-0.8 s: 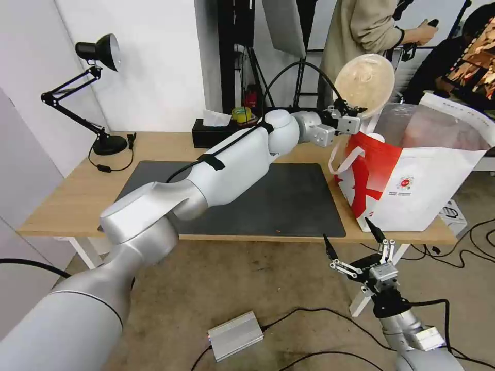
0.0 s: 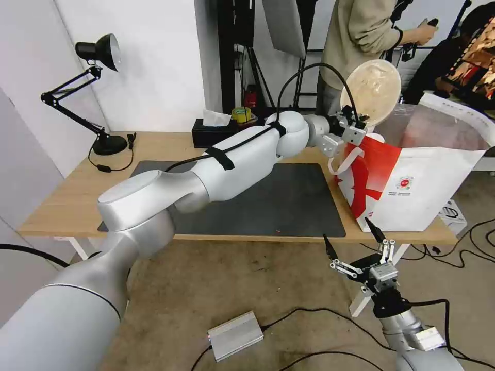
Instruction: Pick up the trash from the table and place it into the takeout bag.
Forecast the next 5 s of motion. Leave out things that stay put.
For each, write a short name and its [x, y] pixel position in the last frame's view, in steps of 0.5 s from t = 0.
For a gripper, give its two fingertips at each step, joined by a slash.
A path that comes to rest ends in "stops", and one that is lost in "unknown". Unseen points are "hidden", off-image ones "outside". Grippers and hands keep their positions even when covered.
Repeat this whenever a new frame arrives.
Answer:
round translucent plastic lid: [371, 94] [375, 90] [378, 91] [380, 96] [380, 107] [379, 119] [379, 127] [379, 129] [383, 131] [387, 134] hidden
robot's left gripper: [366, 118]/[366, 119] [368, 114]/[368, 115] [375, 113]/[374, 114] [373, 121]/[373, 121] [369, 128]/[369, 128] [371, 125]/[366, 133] [379, 115]/[361, 138] [380, 113]/[359, 140] [381, 111]/[362, 138] [390, 93]/[370, 123] [390, 82]/[371, 114]

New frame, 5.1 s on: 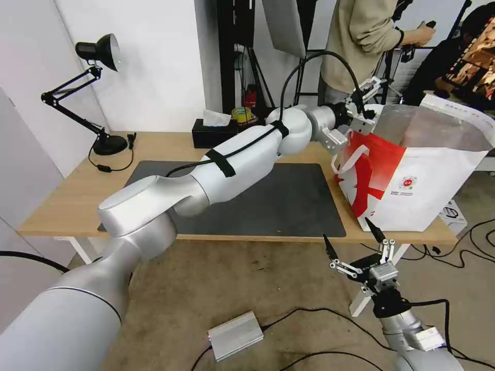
robot's left gripper: [390, 78]/[371, 111] [382, 34]/[374, 73] [335, 9]/[347, 46] [269, 37]/[294, 61] [217, 85]/[246, 101] [174, 114]/[208, 128] [139, 147]/[177, 157] [128, 186]/[169, 192] [129, 207]/[176, 214] [145, 218]/[190, 225] [148, 220]/[192, 228]

